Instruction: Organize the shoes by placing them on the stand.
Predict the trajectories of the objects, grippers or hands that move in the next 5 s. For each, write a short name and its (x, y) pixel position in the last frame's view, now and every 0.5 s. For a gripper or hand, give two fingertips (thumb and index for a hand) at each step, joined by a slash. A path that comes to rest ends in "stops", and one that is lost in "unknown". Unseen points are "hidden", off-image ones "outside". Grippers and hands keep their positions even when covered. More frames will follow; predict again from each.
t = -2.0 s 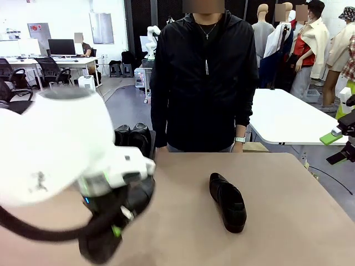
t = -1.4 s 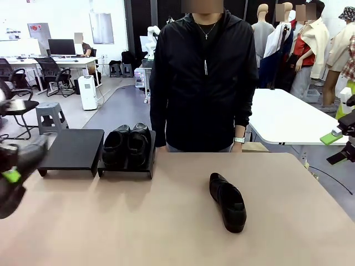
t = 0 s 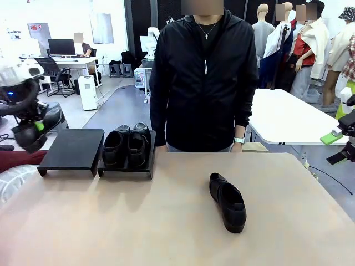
black leather shoe: (38, 129) (52, 131) (58, 137) (61, 141) stops
robot's left gripper: (38, 130)/(37, 130) (57, 132)/(56, 132) (63, 141)/(63, 141) (68, 140)/(61, 140) (68, 130)/(50, 129) (48, 146)/(32, 147) (28, 136)/(25, 147) stops
robot's right gripper: (328, 163)/(322, 142) (328, 163)/(322, 143) (328, 163)/(322, 143) (328, 163)/(322, 143) (328, 163)/(322, 143) (328, 163)/(322, 143) (328, 163)/(322, 143) (328, 163)/(322, 143) (328, 163)/(322, 143) (329, 163)/(322, 143) (258, 171)/(236, 167)

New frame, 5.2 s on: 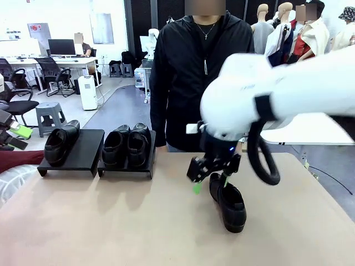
black leather shoe: (228, 202) (228, 202) (228, 202) (228, 202) (225, 203) (226, 201) (244, 190) (261, 180) (215, 202) (170, 224) (149, 232)
robot's right gripper: (225, 183)/(199, 186) (223, 187)/(197, 192) (226, 195)/(199, 193) (228, 204)/(203, 200) (220, 204)/(203, 202) (215, 203)/(211, 202) (220, 195)/(219, 195) (250, 178)/(249, 178) (232, 183)/(231, 183) (153, 227)/(152, 227) (136, 219)/(134, 219)

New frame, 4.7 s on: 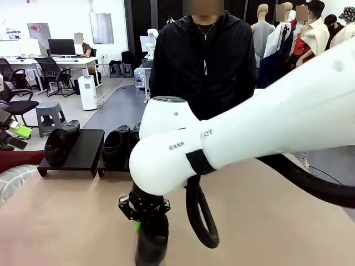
black leather shoe: (152, 233) (147, 231) (142, 230) stops
robot's left gripper: (28, 135)/(25, 146) (28, 135)/(25, 146) (28, 135)/(25, 146) (28, 135)/(25, 146) (28, 135)/(25, 146) (28, 135)/(25, 146) (28, 135)/(25, 146) (28, 135)/(25, 146) (28, 135)/(25, 146) (48, 142)/(30, 157) (120, 190)/(86, 201)
robot's right gripper: (140, 229)/(138, 229) (135, 217)/(134, 217) (136, 218)/(129, 216) (150, 201)/(129, 196) (239, 167)/(211, 158) (328, 167)/(311, 148) (330, 173)/(313, 155) stops

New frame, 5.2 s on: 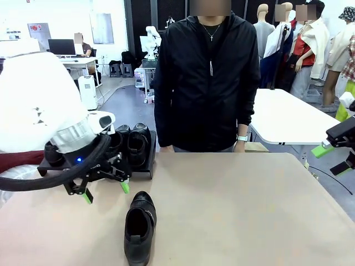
black leather shoe: (140, 229) (140, 229) (140, 229) (140, 229) (140, 229) (140, 229) (106, 207) (71, 185) (37, 163) (48, 152) (59, 141)
hand on the right: (233, 156)/(237, 164) (233, 156)/(237, 165) (232, 157)/(236, 166) (231, 158)/(235, 166) (229, 158)/(233, 166) (227, 158)/(231, 167) (227, 158)/(231, 166) stops
robot's left gripper: (127, 191)/(94, 200) (124, 191)/(91, 201) (138, 216)/(107, 221) (135, 233)/(107, 236) (131, 233)/(118, 234) (128, 232)/(127, 232) (130, 220)/(129, 220) (84, 164)/(82, 164) (21, 167)/(20, 167) (23, 166)/(22, 166) (38, 143)/(37, 143)

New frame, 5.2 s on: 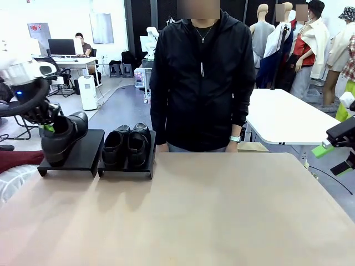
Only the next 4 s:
black leather shoe: (64, 136) (74, 138) (84, 140) stops
robot's left gripper: (51, 133)/(50, 133) (67, 134)/(67, 134) (75, 141)/(74, 141) (79, 139)/(70, 140) (71, 130)/(50, 131) (48, 150)/(32, 153) (33, 154)/(21, 167) (39, 154)/(27, 164) (38, 154)/(25, 164)

